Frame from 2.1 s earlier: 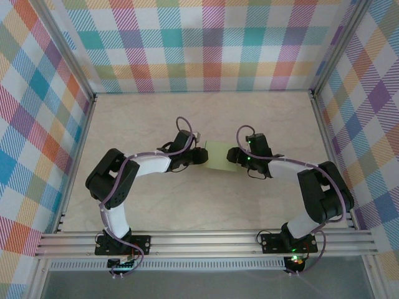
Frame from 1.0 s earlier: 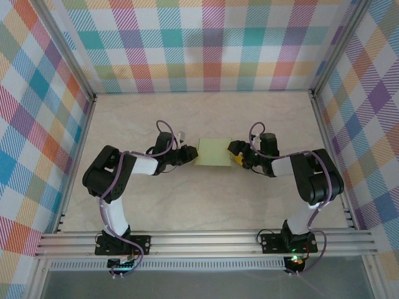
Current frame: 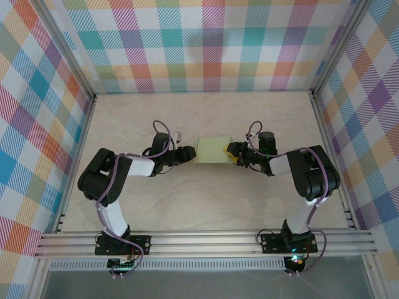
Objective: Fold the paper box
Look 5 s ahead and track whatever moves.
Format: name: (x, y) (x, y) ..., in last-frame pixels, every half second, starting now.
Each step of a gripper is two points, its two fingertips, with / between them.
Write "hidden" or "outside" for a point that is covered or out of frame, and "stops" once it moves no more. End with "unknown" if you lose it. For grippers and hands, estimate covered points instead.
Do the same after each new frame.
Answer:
light green paper box: (213, 150) (219, 143) (219, 140) (220, 139) (220, 139) (219, 139) (217, 142) (214, 150) (210, 162) (208, 171) (209, 173)
robot's left gripper: (190, 155)/(196, 152) (178, 133)/(196, 143) (196, 137)/(207, 157) (201, 139)/(208, 153) (202, 140)/(206, 147) (202, 142)/(205, 148) (200, 145)/(203, 151) (195, 153)/(198, 159) (193, 163)/(195, 170) (190, 172)/(192, 178) (191, 173)/(193, 179)
robot's right gripper: (224, 150)/(226, 155) (231, 142)/(233, 147) (232, 140)/(234, 145) (233, 137)/(234, 143) (233, 138)/(233, 144) (233, 138)/(234, 144) (233, 138)/(236, 149) (243, 142)/(254, 149) (235, 155)/(248, 148) (226, 159)/(232, 154) (225, 163)/(226, 162)

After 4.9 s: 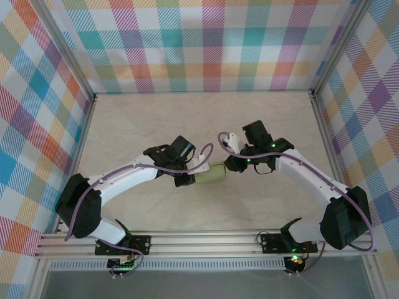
robot's left gripper: (191, 173)/(193, 178) (193, 173)/(195, 178) (195, 172)/(197, 177) (195, 172)/(197, 177) (194, 170)/(198, 179) (194, 162)/(201, 180) (180, 150)/(196, 167) (180, 162)/(187, 168) (184, 166)/(187, 168) (187, 165)/(187, 165) (189, 163)/(189, 163)

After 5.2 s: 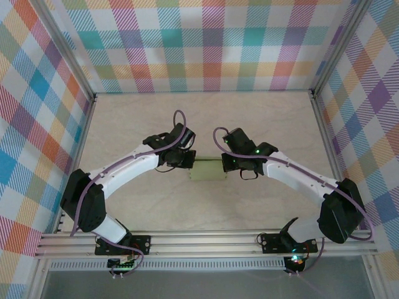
light green paper box: (208, 169) (207, 170) (206, 175) (202, 175) (200, 176) (200, 177) (200, 177) (201, 179) stops
robot's left gripper: (189, 162)/(189, 162) (188, 161)/(188, 161) (188, 164)/(188, 164) (182, 165)/(182, 165) (181, 167)/(181, 167) (181, 167)/(181, 167) (181, 168)/(181, 168) (175, 169)/(183, 170) (166, 171)/(182, 176) (165, 174)/(186, 180) (169, 177)/(189, 186)
robot's right gripper: (227, 161)/(227, 161) (224, 162)/(224, 162) (225, 165)/(225, 165) (220, 168)/(220, 168) (218, 170)/(219, 169) (212, 166)/(226, 160) (209, 163)/(223, 160) (209, 165)/(223, 163) stops

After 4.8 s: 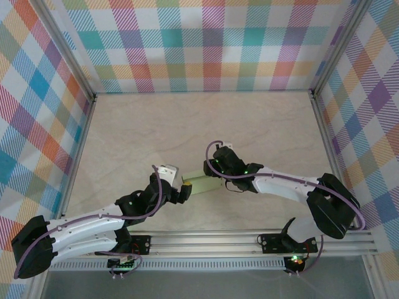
robot's left gripper: (167, 175)/(188, 183) (168, 175)/(189, 185) (170, 173)/(187, 169) (177, 178)/(186, 175) (181, 179)/(186, 178) (182, 179)/(185, 178) (182, 179)/(184, 178) (171, 179)/(188, 176) (179, 162)/(197, 175) (179, 174)/(186, 188) (182, 178)/(185, 185)
robot's right gripper: (207, 165)/(221, 164) (207, 163)/(220, 162) (207, 163)/(220, 162) (207, 164)/(220, 163) (207, 165)/(220, 164) (212, 165)/(224, 164) (219, 170)/(220, 170) (216, 171)/(225, 170) (223, 163)/(237, 165) stops

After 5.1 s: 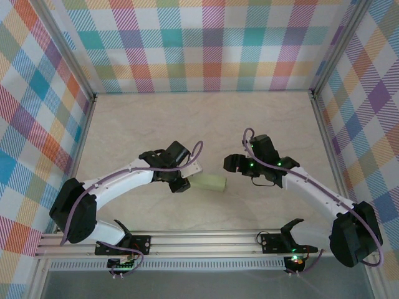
light green paper box: (208, 183) (209, 184) (211, 183) (211, 175) (218, 172) (219, 172) (222, 174) (221, 170) (220, 166) (222, 166) (223, 166)
robot's left gripper: (183, 179)/(186, 185) (184, 177)/(188, 185) (186, 177)/(191, 184) (187, 177)/(192, 184) (184, 168)/(191, 175) (186, 169)/(199, 165) (197, 168)/(205, 162) (205, 160)/(212, 156) (205, 154)/(211, 150) stops
robot's right gripper: (225, 164)/(238, 167) (226, 165)/(239, 168) (221, 171)/(234, 169) (213, 185)/(227, 171) (228, 168)/(243, 163) (228, 165)/(241, 168) (225, 166)/(235, 170) (223, 163)/(231, 166) (218, 156)/(230, 160) (220, 143)/(229, 145) (222, 144)/(233, 147)

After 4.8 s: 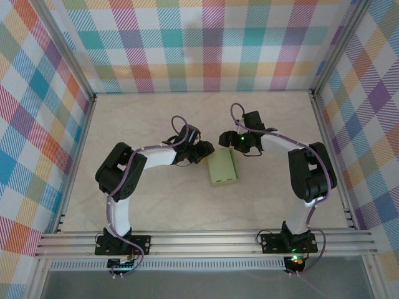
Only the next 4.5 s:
light green paper box: (223, 166) (224, 167) (224, 167) (223, 168) (220, 165) (217, 160) stops
robot's left gripper: (206, 156)/(213, 151) (207, 156)/(213, 152) (208, 157)/(214, 152) (208, 156)/(213, 153) (205, 153)/(210, 150) (202, 150)/(211, 143) (193, 150)/(209, 142) (141, 148)/(164, 146) (119, 155)/(142, 153) (126, 151)/(147, 149)
robot's right gripper: (221, 143)/(232, 146) (222, 143)/(232, 147) (228, 147)/(238, 152) (223, 151)/(230, 153) (220, 148)/(225, 150) (215, 144)/(227, 146) (225, 144)/(241, 147) (256, 148)/(277, 147) (263, 144)/(284, 145) (262, 144)/(282, 144)

